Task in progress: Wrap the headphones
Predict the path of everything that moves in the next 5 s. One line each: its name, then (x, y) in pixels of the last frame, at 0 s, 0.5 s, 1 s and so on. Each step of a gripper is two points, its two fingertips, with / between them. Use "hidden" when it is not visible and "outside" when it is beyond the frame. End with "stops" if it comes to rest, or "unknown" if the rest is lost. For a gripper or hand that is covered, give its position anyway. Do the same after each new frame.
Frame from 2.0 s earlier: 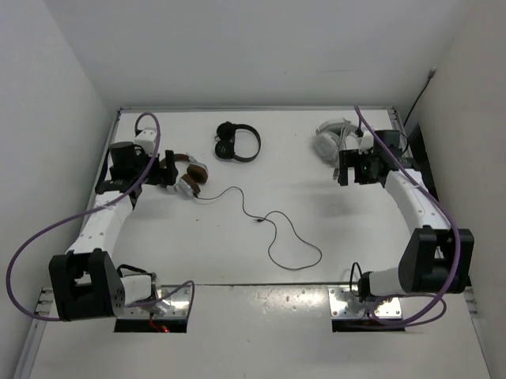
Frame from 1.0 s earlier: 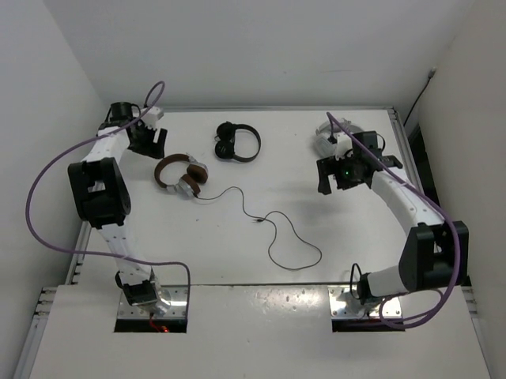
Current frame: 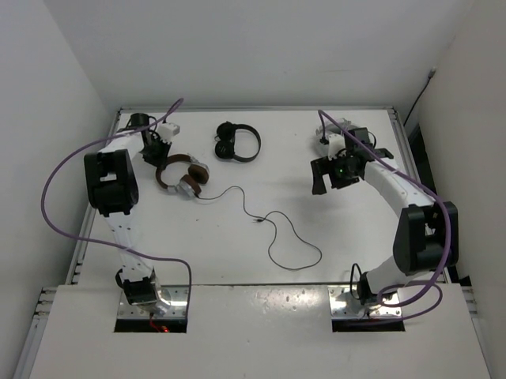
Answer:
brown and silver headphones: (183, 175) (183, 182) (185, 161) (186, 149) (184, 146) (179, 145) (175, 152) (195, 167) (198, 171) (204, 174) (209, 190)
thin black headphone cable: (263, 227) (263, 229) (265, 226) (264, 223) (264, 222) (263, 222) (263, 214) (265, 207) (266, 205) (267, 205) (260, 205)
robot's left gripper: (165, 167)/(166, 168) (164, 175)/(164, 176) (168, 152)/(168, 152) (170, 143)/(170, 143) (168, 142)/(168, 142) (166, 143)/(166, 143) (156, 150)/(157, 150) (173, 155)/(173, 155) (175, 160)/(175, 160) (183, 165)/(183, 165) (191, 174)/(191, 174)
robot's right gripper: (313, 192)/(335, 185) (277, 193)/(293, 181) (267, 190)/(279, 182) (247, 212)/(254, 202) (245, 223)/(251, 216) (244, 227)/(248, 223) (255, 213)/(255, 212) (249, 187)/(250, 186) (259, 180)/(259, 179) (256, 181)/(256, 180) (249, 172)/(249, 172)

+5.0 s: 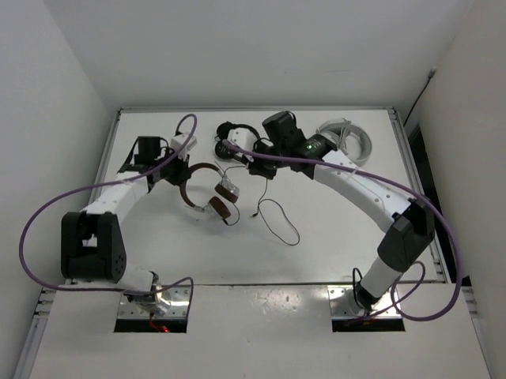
brown and silver headphones: (210, 191) (214, 204) (215, 207) (216, 212) (216, 204) (210, 174) (204, 156) (194, 151) (198, 155) (200, 159) (200, 159)
thin black headphone cable: (259, 205) (259, 204) (258, 206) (257, 211) (259, 211) (260, 203) (254, 196) (245, 193) stops
robot's left gripper: (191, 175)/(192, 175) (202, 179)/(202, 179) (206, 179)/(207, 179) (210, 183)/(210, 183) (209, 177)/(209, 177) (190, 155)/(190, 155) (182, 149)/(182, 149) (171, 148)/(172, 148) (177, 153)/(177, 153) (180, 156)/(180, 156) (181, 157)/(181, 157)
robot's right gripper: (250, 171)/(251, 170) (248, 166)/(248, 165) (249, 170)/(249, 169) (245, 174)/(245, 174) (242, 184)/(242, 183) (246, 186)/(246, 185) (241, 193)/(246, 187) (261, 208)/(267, 201) (248, 192)/(253, 182) (245, 200)/(247, 189) (244, 201)/(244, 190)

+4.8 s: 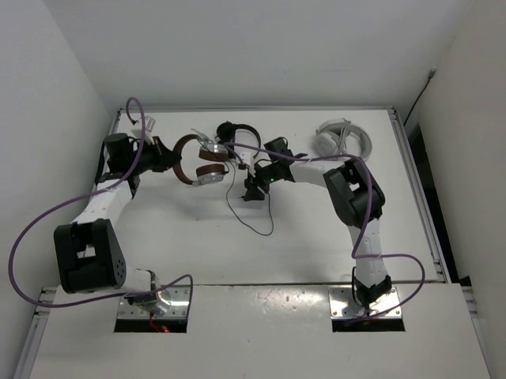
brown and silver headphones: (200, 159) (200, 159) (198, 160) (197, 160) (197, 160) (195, 159) (179, 140) (169, 142) (170, 146) (182, 153) (198, 162)
thin black headphone cable: (245, 195) (245, 196) (244, 196) (244, 198) (244, 198) (244, 199) (222, 196) (215, 175) (204, 170) (205, 161) (212, 159)
robot's left gripper: (180, 156)/(181, 156) (180, 157)/(180, 157) (179, 157)/(179, 157) (177, 156)/(178, 156) (178, 156)/(178, 156) (177, 158)/(177, 158) (161, 151)/(161, 151) (147, 154)/(147, 154) (147, 161)/(147, 161) (158, 159)/(158, 159) (171, 168)/(172, 168)
robot's right gripper: (244, 199)/(245, 188) (242, 204)/(241, 192) (240, 200)/(240, 195) (239, 200)/(239, 198) (241, 200)/(240, 195) (243, 199)/(243, 198) (232, 204)/(232, 203) (216, 180)/(216, 179) (206, 154)/(206, 152) (196, 138)/(196, 137) (196, 120)/(195, 118)

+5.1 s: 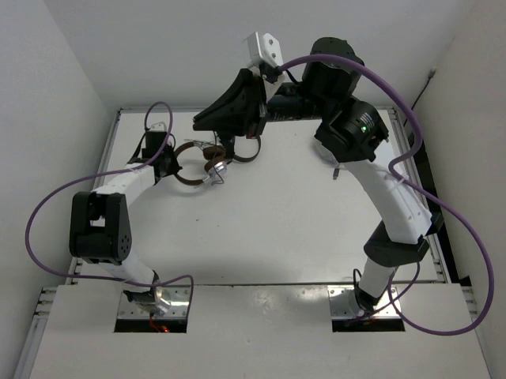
brown and silver headphones: (200, 163) (205, 158) (201, 159) (208, 159) (220, 181) (225, 193) (228, 198) (227, 198) (221, 187) (215, 170) (187, 136)
thin black headphone cable: (213, 159) (213, 158) (206, 158) (202, 162) (207, 161) (217, 152) (229, 137) (238, 131) (245, 128) (244, 127) (223, 116)
robot's left gripper: (175, 167)/(176, 167) (182, 166)/(183, 166) (184, 174)/(184, 174) (189, 172)/(190, 172) (195, 188)/(196, 188) (201, 192)/(201, 192) (204, 193)/(205, 193) (203, 188)/(203, 188) (196, 193)/(197, 193) (192, 170)/(192, 170) (165, 143)/(165, 143)
robot's right gripper: (193, 122)/(193, 120) (185, 121)/(184, 119) (172, 128)/(172, 126) (159, 137)/(158, 135) (161, 108)/(160, 105) (180, 59)/(180, 56) (222, 16)/(223, 15) (267, 16)/(268, 15) (302, 13)/(303, 13) (305, 37)/(306, 37) (298, 92)/(299, 92)

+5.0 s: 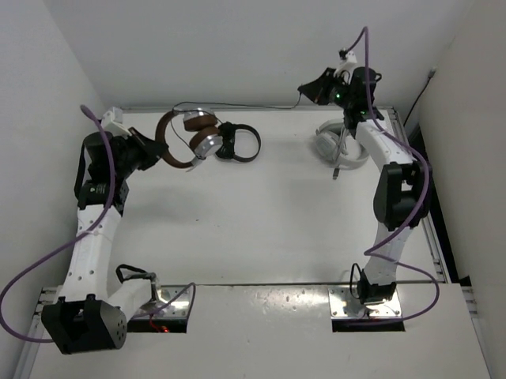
brown and silver headphones: (189, 138) (157, 113) (135, 102) (147, 118) (190, 145) (214, 164) (227, 167) (209, 151) (190, 157) (176, 176) (175, 185)
thin black headphone cable: (225, 117) (198, 111) (179, 115) (171, 122) (195, 138) (222, 152) (236, 156) (215, 145) (195, 148) (183, 166) (181, 175)
robot's left gripper: (166, 145)/(166, 144) (144, 135)/(144, 135) (117, 123)/(117, 123) (122, 133)/(122, 133) (172, 154)/(172, 154) (198, 173)/(198, 173) (203, 166)/(203, 166) (189, 160)/(189, 160) (173, 173)/(173, 173) (152, 196)/(152, 195) (154, 202)/(154, 202)
robot's right gripper: (300, 87)/(300, 87) (275, 124)/(276, 123) (248, 151)/(248, 150) (213, 155)/(213, 154) (197, 132)/(197, 131) (212, 110)/(212, 109) (246, 108)/(247, 108) (240, 124)/(240, 124) (213, 142)/(213, 142) (203, 174)/(203, 174) (201, 176)/(201, 176)

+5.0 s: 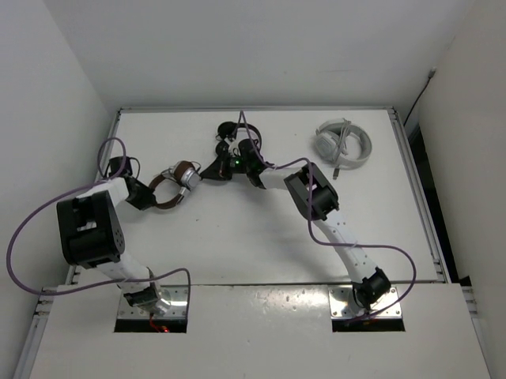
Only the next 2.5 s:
brown and silver headphones: (175, 185) (162, 170) (162, 164) stops
thin black headphone cable: (181, 175) (166, 161) (167, 156) (169, 154) stops
robot's left gripper: (154, 202)/(154, 202) (148, 193)/(148, 193) (146, 185)/(147, 184) (145, 180)/(159, 164) (133, 155)/(158, 147) (147, 189)/(173, 190)
robot's right gripper: (201, 176)/(201, 176) (197, 177)/(199, 179) (200, 177)/(207, 183) (206, 153)/(212, 154) (267, 133)/(282, 121) (343, 174)/(366, 169)

